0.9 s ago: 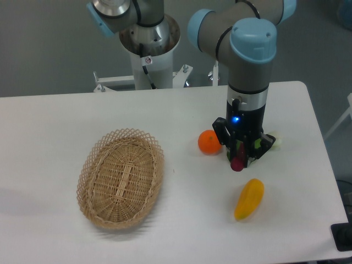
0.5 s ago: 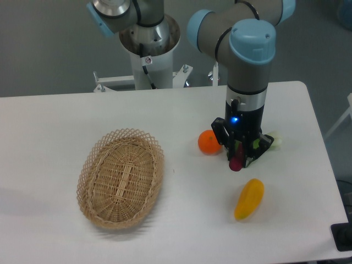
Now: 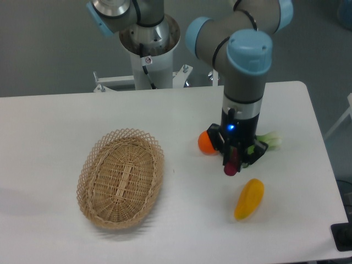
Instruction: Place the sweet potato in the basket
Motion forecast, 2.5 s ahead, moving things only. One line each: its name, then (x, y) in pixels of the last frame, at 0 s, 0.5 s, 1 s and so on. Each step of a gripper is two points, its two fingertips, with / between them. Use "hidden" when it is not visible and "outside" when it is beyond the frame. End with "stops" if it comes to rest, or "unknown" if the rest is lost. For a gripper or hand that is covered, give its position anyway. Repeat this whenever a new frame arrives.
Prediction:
purple sweet potato: (233, 160) (202, 181) (149, 175) (131, 167) (131, 173) (133, 179)
gripper: (239, 167)/(231, 164) (210, 192)/(202, 190) (146, 185)/(139, 183) (133, 176)/(127, 173) (138, 183)/(120, 175) (152, 193)/(123, 183)

